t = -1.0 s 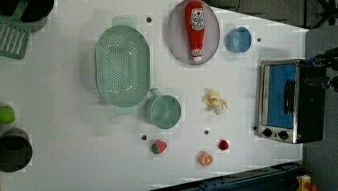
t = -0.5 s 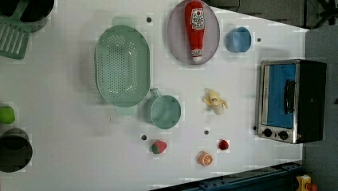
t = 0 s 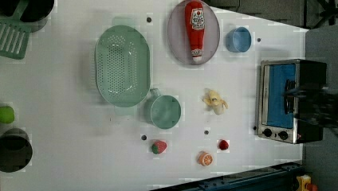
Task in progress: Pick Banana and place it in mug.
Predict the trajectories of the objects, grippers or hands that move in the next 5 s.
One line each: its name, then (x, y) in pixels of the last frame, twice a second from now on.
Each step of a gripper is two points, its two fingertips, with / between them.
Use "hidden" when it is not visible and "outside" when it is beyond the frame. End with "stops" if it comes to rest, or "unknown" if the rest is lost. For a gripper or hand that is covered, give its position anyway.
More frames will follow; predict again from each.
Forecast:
plush peeled banana: (215, 102) (215, 102) (215, 102) (215, 102) (215, 102) (228, 101) (255, 101) (298, 105) (271, 112) (222, 118) (176, 123)
black robot gripper: (283, 94)/(294, 116) (233, 106)/(247, 122) (225, 103)/(237, 116) (217, 100)/(228, 111) (209, 97)/(219, 105) (223, 96)/(232, 104) (249, 95)/(259, 102) (290, 97)/(301, 105) (263, 104)/(275, 113) (216, 111)/(227, 119) (172, 116)/(182, 125)

